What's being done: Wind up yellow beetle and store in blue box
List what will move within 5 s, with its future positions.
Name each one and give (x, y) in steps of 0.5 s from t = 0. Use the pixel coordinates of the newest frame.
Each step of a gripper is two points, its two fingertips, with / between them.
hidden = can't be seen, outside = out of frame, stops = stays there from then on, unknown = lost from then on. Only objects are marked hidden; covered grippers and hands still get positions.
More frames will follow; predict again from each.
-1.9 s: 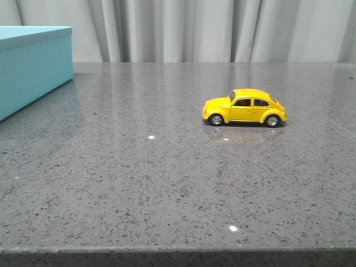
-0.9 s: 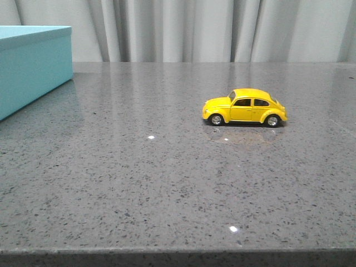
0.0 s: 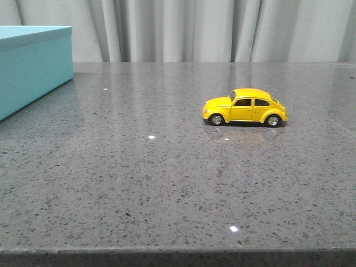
yellow toy beetle car: (245, 108) (245, 108) (245, 108) (245, 108) (244, 108) (241, 108) (238, 108) (240, 109) (244, 110) (247, 111) (174, 108)
right gripper: outside outside outside outside (257, 58)/(302, 59) (241, 77)/(285, 80) (225, 97)/(269, 101) outside outside outside outside

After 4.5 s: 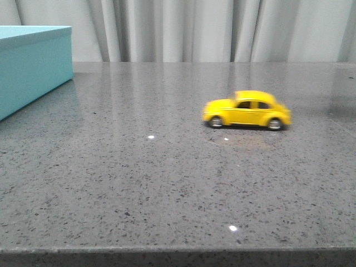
yellow toy beetle car: (247, 111) (174, 108) (100, 105) (56, 103) (56, 103) (56, 103) (59, 95) (65, 83) hidden hidden hidden
left gripper: outside outside outside outside (56, 52)/(61, 31) (63, 101)/(70, 81) (67, 94)/(73, 78) (71, 80)/(76, 65) outside outside outside

